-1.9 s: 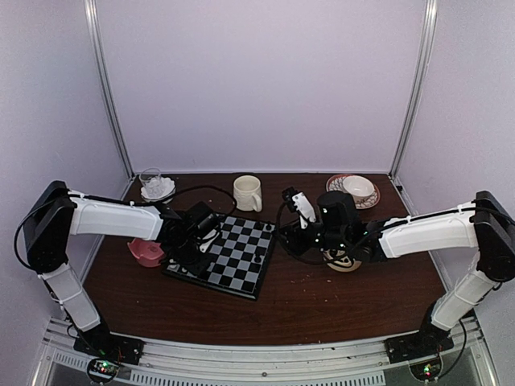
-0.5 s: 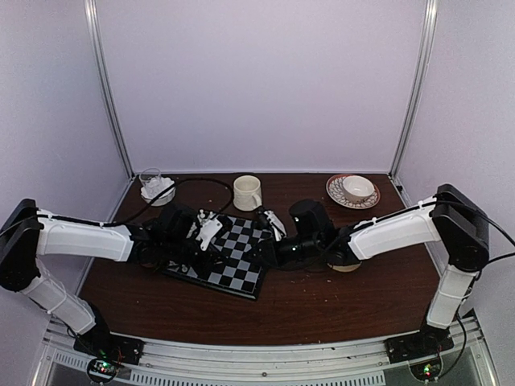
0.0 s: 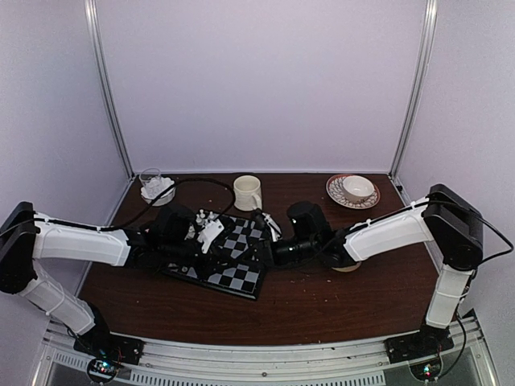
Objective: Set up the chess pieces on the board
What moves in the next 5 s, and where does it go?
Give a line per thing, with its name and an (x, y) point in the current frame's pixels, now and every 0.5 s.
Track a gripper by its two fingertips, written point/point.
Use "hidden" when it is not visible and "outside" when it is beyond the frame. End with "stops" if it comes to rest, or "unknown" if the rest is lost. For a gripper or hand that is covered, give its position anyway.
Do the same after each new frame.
robot's left gripper: (232, 261)/(234, 265) (234, 263)/(236, 267) (233, 263)/(235, 266) (230, 262)/(232, 266) (229, 261)/(231, 265) (227, 256)/(233, 268) (214, 241)/(228, 262) (179, 225)/(201, 237) (169, 226)/(192, 236) (170, 228)/(193, 239) (171, 229)/(194, 241)
robot's right gripper: (237, 261)/(244, 260) (234, 260)/(240, 262) (232, 260)/(236, 262) (231, 262)/(234, 263) (232, 262)/(233, 263) (233, 264)/(234, 264) (243, 263)/(243, 263) (244, 266)/(244, 266) (250, 277)/(251, 276) stops

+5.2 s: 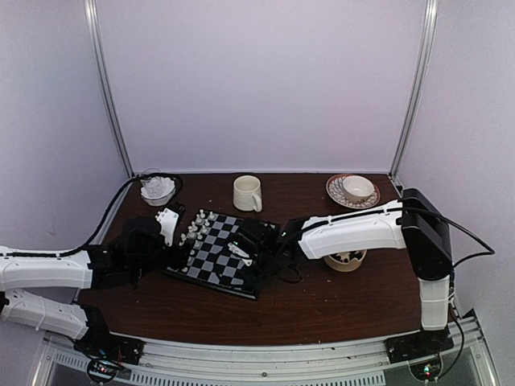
robot's right gripper: (249, 278)/(251, 277) (245, 263)/(247, 262) (246, 225)/(248, 224) (257, 228)/(258, 227) (256, 228)/(257, 227) stops

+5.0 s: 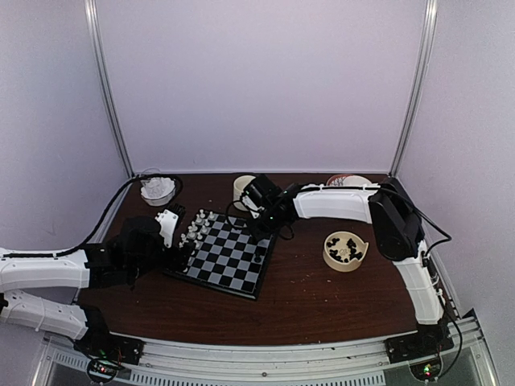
robot's left gripper: (172, 233)/(194, 245) (172, 233)/(194, 245) (171, 233)/(195, 246) (174, 226)/(203, 236) (176, 226)/(206, 237) (184, 230)/(212, 243) (184, 230)/(212, 242) (184, 229)/(212, 242) (184, 229)/(212, 242) (186, 229)/(213, 243) (211, 234)/(232, 249)
robot's right gripper: (256, 232)/(259, 230) (255, 235)/(262, 232) (267, 225)/(275, 221) (332, 227)/(339, 226) (335, 236)/(341, 236) (336, 238)/(341, 239) (332, 240)/(341, 241) (336, 241)/(340, 241) (338, 237)/(339, 237) (328, 232)/(328, 232) (296, 247)/(296, 247)

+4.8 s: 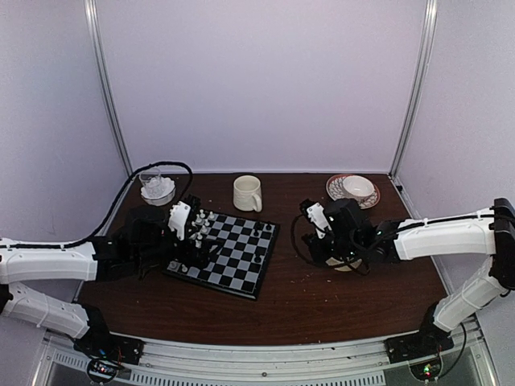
robot's left gripper: (196, 229)/(222, 244) (232, 244)/(248, 255) (255, 252)/(268, 253) (265, 254)/(276, 248) (272, 252)/(280, 245) (272, 257)/(278, 250) (273, 256)/(278, 252) (274, 256)/(276, 255) (269, 254)/(271, 254) (218, 225)/(220, 225) (191, 230)/(193, 230)
robot's right gripper: (307, 240)/(307, 240) (281, 255)/(281, 255) (276, 260)/(276, 259) (275, 262)/(275, 261) (274, 263)/(275, 263) (275, 262)/(276, 262) (275, 262)/(275, 262) (275, 263)/(275, 263) (273, 267)/(277, 259) (268, 265)/(279, 246) (270, 235)/(288, 220)

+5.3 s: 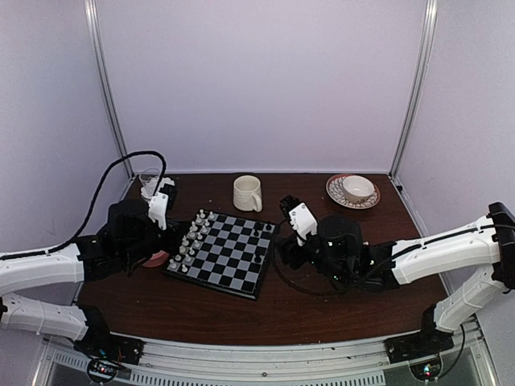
robot's left gripper: (187, 222)/(189, 223) (185, 222)/(187, 222) (195, 232)/(197, 233) (212, 235)/(214, 236) (233, 231)/(235, 232) (242, 234)/(243, 235) (239, 244)/(240, 245) (234, 242)/(243, 248) (228, 237)/(241, 244) (228, 234)/(239, 240) (229, 243)/(237, 247)
robot's right gripper: (269, 236)/(289, 222) (271, 232)/(292, 218) (285, 222)/(307, 210) (301, 220)/(324, 209) (300, 221)/(323, 210) (299, 222)/(322, 211) (298, 224)/(321, 213) (298, 224)/(321, 213) (298, 225)/(321, 213) (296, 228)/(318, 216) (295, 229)/(317, 217)

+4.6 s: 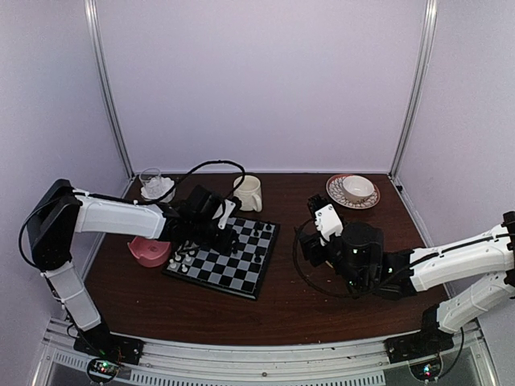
robot's left gripper: (229, 238)/(238, 242) (232, 243)/(239, 246) (232, 247)/(238, 250) (234, 247)/(237, 248) (238, 245)/(239, 246) (247, 240)/(249, 241) (250, 239)/(251, 239) (252, 237)/(253, 238) (249, 236)/(256, 240) (242, 233)/(251, 238) (221, 215)/(233, 221)
robot's right gripper: (296, 229)/(318, 216) (295, 229)/(317, 217) (294, 230)/(317, 217) (294, 230)/(316, 218) (294, 230)/(316, 218) (294, 231)/(316, 218) (294, 231)/(316, 219) (293, 232)/(315, 219) (293, 232)/(315, 219) (291, 235)/(312, 222) (285, 238)/(307, 225)

